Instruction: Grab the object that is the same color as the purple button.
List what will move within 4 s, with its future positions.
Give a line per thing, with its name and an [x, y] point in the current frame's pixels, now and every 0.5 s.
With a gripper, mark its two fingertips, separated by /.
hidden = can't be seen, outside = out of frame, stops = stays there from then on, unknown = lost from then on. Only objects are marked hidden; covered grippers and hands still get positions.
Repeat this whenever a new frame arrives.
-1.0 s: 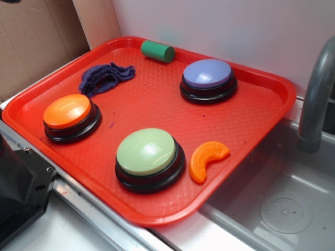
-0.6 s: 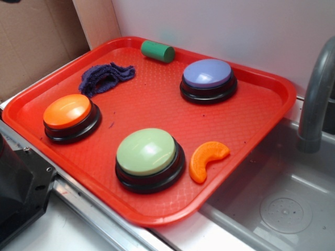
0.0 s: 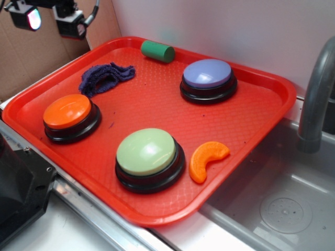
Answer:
dark purple cloth: [104, 78] [104, 78] [105, 77] [106, 76] [104, 77] [98, 81] [96, 82] [94, 77] [80, 62]
robot's right gripper: [37, 30]/[74, 36] [44, 32]/[80, 36] [80, 72]/[111, 75] [93, 75]/[113, 77] [81, 80]/[95, 80] [77, 67]/[90, 68] [81, 81]/[106, 90] [85, 77]/[107, 84] [71, 74]/[88, 77]

